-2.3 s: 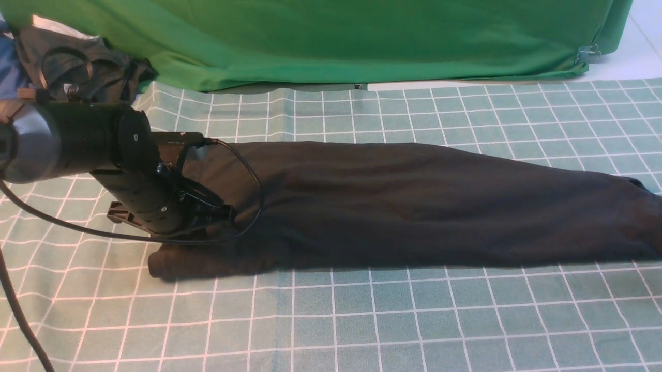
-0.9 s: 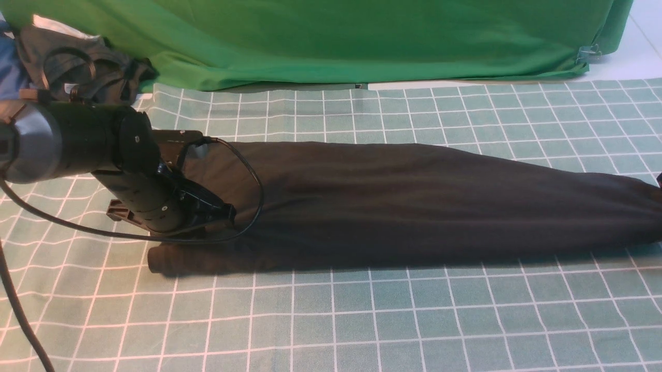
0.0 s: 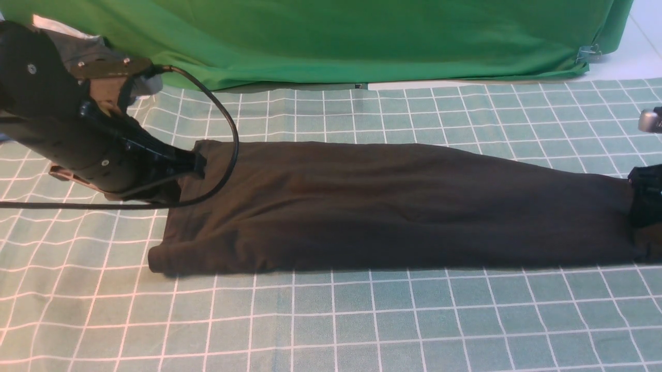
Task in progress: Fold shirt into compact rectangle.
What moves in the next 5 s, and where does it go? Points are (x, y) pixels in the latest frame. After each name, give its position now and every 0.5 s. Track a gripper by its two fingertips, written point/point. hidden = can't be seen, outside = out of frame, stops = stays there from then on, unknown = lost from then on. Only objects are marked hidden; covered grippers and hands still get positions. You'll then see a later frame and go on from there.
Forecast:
dark gray shirt: (398, 208) (421, 210) (430, 205) (428, 190) (374, 206) (350, 214) stops
robot's left gripper: (171, 196)/(172, 196) (171, 187)/(172, 187) (148, 158)/(149, 158) (156, 176)/(157, 176) (160, 176)/(161, 176) (161, 175)/(162, 175) (145, 176)/(146, 176) (155, 168)/(156, 168) (241, 197)/(244, 197) (249, 234)/(281, 231) (259, 220)/(260, 220)
robot's right gripper: (637, 223)/outside outside outside (503, 83)/(504, 82) (320, 166)/(321, 165) (240, 251)/(247, 248) (241, 179)/(282, 161) (300, 147)/(321, 135) (496, 95)/(497, 95) (544, 147)/(545, 147) (539, 139)/(541, 138)

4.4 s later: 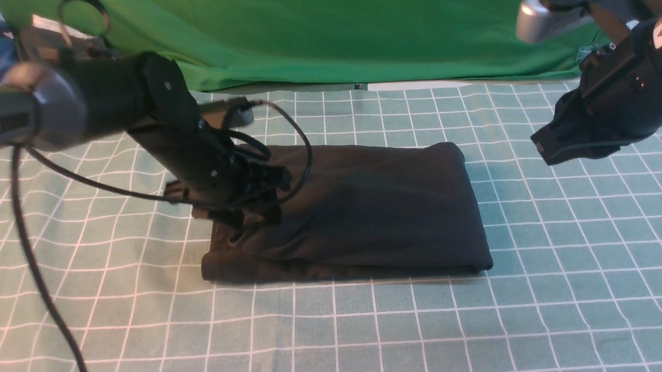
dark gray shirt: (350, 214) (346, 215) (340, 215) (333, 215) stops
robot's left gripper: (245, 221)/(275, 218) (265, 230)/(266, 230) (227, 205)/(228, 205) (213, 233)/(221, 234) (197, 164)/(222, 164) (243, 243)/(243, 243) (240, 241)/(240, 241) (250, 195)/(250, 195) (231, 226)/(231, 226) (111, 74)/(111, 74) outside
robot's right gripper: (546, 153)/(548, 153) (540, 140)/(541, 139) (533, 125)/(535, 125) (527, 133)/(529, 132) (515, 141)/(517, 140) (440, 221)/(442, 221) (455, 253)/(457, 253) (442, 175)/(443, 174) (455, 203)/(456, 203) outside outside

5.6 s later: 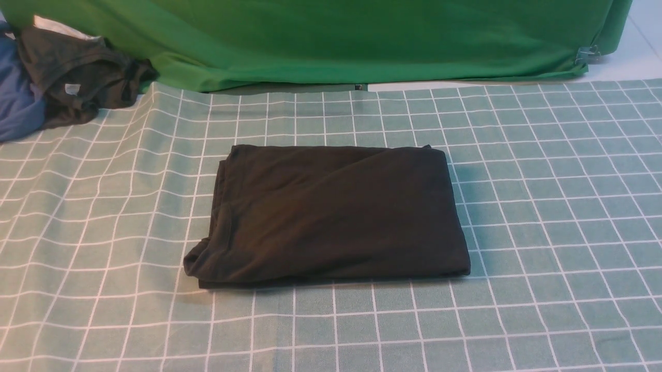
robot's left gripper: outside outside outside (24, 310)/(26, 310) (27, 312)/(29, 312) stops

